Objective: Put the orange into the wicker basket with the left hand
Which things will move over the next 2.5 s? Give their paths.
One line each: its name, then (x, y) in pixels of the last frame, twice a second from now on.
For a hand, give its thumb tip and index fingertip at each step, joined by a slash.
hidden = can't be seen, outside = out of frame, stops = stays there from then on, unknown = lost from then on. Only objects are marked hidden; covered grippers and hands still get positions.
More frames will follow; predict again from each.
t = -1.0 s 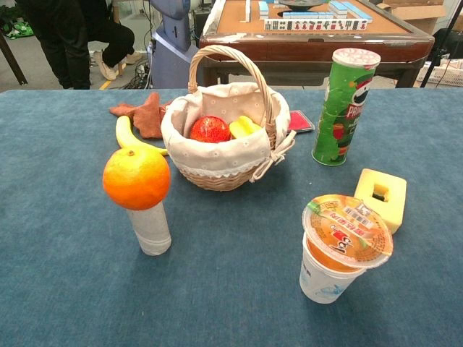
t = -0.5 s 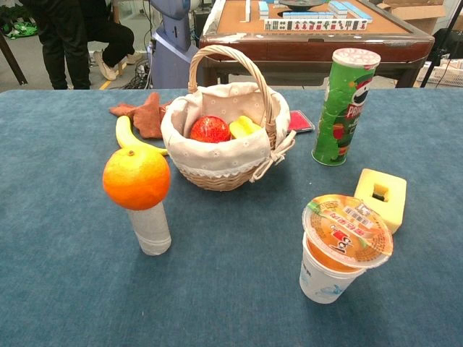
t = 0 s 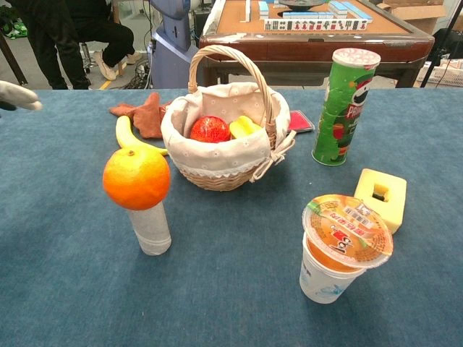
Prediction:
orange: (137, 177) (137, 177) (138, 166) (147, 108) (179, 90) (192, 129)
left hand: (0, 184)/(41, 106) (80, 205)/(150, 126) (123, 193)/(179, 128) (140, 133)/(173, 82) (176, 114)/(203, 61) (138, 106)/(163, 26)

